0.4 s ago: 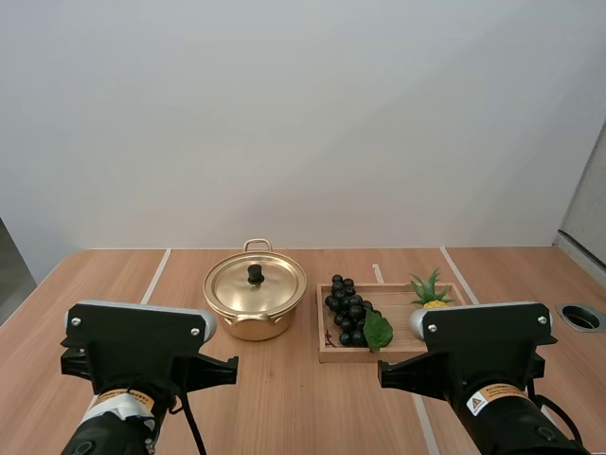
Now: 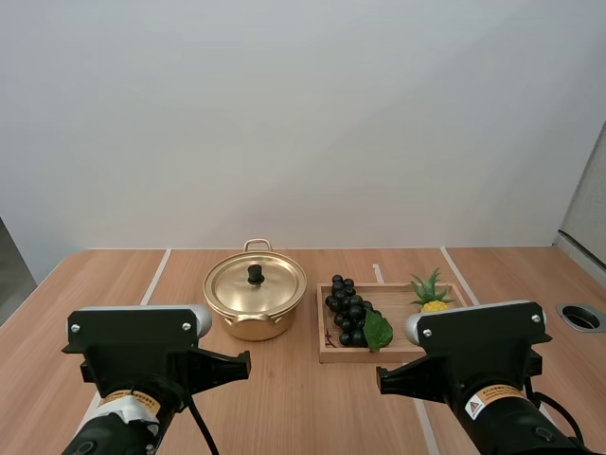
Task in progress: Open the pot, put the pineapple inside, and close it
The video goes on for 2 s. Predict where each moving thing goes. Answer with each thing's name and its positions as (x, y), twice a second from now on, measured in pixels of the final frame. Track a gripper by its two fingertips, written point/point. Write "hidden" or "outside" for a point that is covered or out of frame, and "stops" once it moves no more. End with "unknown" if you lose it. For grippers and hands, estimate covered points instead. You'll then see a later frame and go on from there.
robot's left gripper: (195, 326)/(195, 326) (194, 314)/(194, 314) (178, 272)/(178, 272) (46, 93)/(46, 93) outside
robot's right gripper: (431, 336)/(431, 336) (432, 336)/(432, 336) (444, 272)/(444, 272) outside outside

